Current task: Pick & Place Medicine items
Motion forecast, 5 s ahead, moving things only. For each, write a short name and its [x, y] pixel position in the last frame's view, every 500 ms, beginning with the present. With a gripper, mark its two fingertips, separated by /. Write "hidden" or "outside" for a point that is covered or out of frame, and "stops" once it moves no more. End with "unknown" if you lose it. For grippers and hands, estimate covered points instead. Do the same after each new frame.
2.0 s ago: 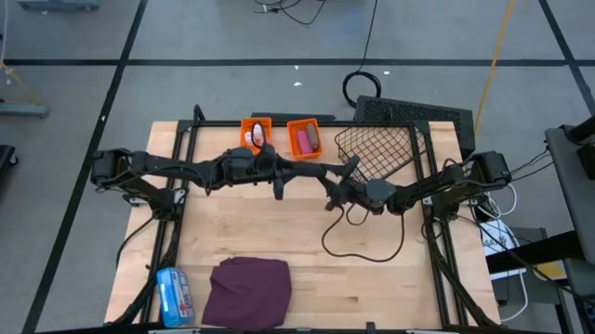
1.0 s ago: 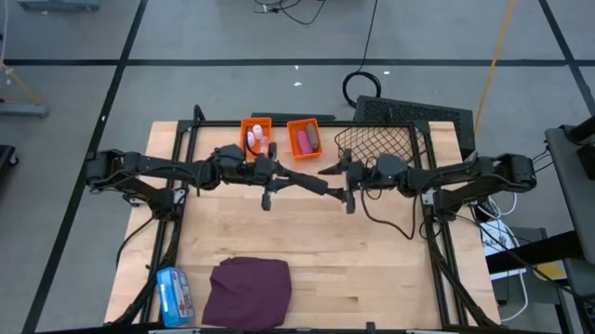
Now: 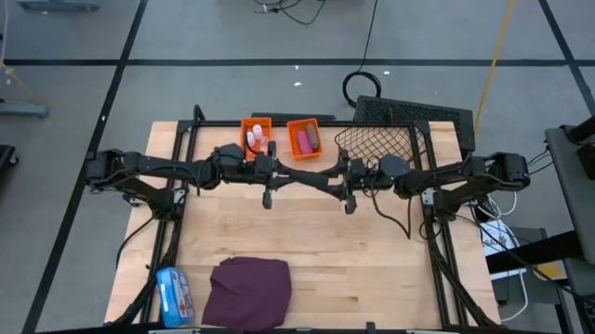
black bandage roll: [310, 178] [311, 182] [312, 185] [312, 187] [311, 171] [305, 142] [299, 134] [299, 137] stops
robot's left gripper: [302, 174]/[302, 177] [293, 164]/[294, 176] [300, 169]/[299, 184] [313, 179]/[311, 193] [312, 175]/[312, 178] [306, 132]/[308, 134] [298, 125]/[300, 125] [299, 136]/[301, 135] [296, 135]/[304, 134] [299, 125]/[308, 127] [277, 159]/[286, 163]
robot's right gripper: [317, 185]/[316, 176] [316, 183]/[316, 181] [318, 187]/[318, 185] [318, 188]/[318, 186] [321, 186]/[321, 180] [334, 173]/[336, 164] stops

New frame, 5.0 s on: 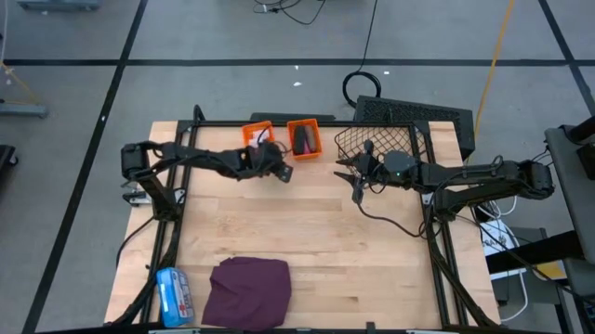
folded purple cloth: [248, 293] [248, 293] [248, 293] [248, 293] [248, 293] [258, 288] [283, 253] [302, 220] [306, 217] [308, 216] [302, 217]
robot's left gripper: [277, 159]/[286, 163] [258, 160]/[268, 162] [264, 156]/[274, 161] [261, 178]/[263, 189] [258, 268]/[253, 281] [237, 293]/[237, 301] [276, 248]/[276, 253] [297, 222]/[297, 228] [298, 221]/[299, 226] [302, 227]/[302, 232] [303, 228]/[303, 233]
robot's right gripper: [334, 170]/[336, 162] [334, 170]/[336, 162] [333, 172]/[335, 165] [330, 205]/[329, 197] [331, 210]/[330, 202] [331, 210]/[330, 202] [338, 227]/[335, 219] [334, 233]/[333, 225] [327, 233]/[335, 229] [327, 222]/[337, 219] [312, 220]/[320, 216]

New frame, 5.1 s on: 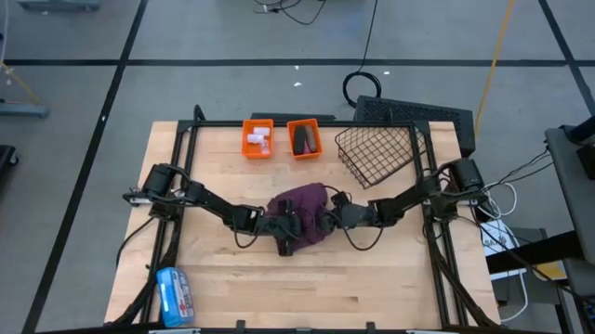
folded purple cloth: [300, 217] [296, 223] [311, 201] [357, 143] [369, 136] [369, 144] [372, 147] [375, 147] stops
robot's left gripper: [303, 229]/[303, 234] [304, 230]/[304, 236] [289, 210]/[288, 217] [286, 207]/[286, 214] [292, 208]/[292, 214] [293, 205]/[293, 211] [293, 205]/[293, 211] [293, 205]/[293, 211] [293, 205]/[293, 211] [240, 183]/[239, 190] [231, 201]/[229, 207]
robot's right gripper: [311, 221]/[318, 217] [313, 225]/[313, 224] [323, 205]/[324, 204] [370, 149]/[370, 148] [392, 133]/[393, 132] [379, 148]/[380, 147] [390, 143]/[392, 142] [387, 146]/[396, 139] [392, 131]/[411, 120] [382, 149]/[392, 133] [376, 169]/[382, 151]

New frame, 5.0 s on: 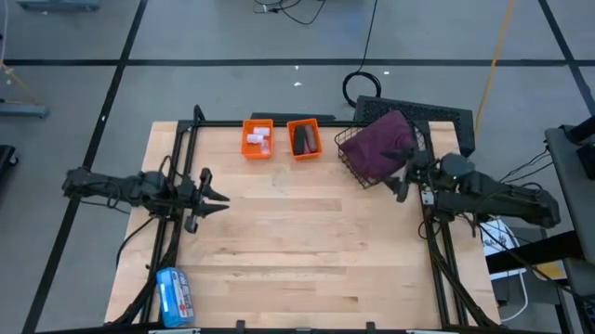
robot's right gripper: [375, 170]/[381, 152] [368, 186]/[372, 168] [375, 202]/[377, 180] [379, 219]/[374, 198] stops

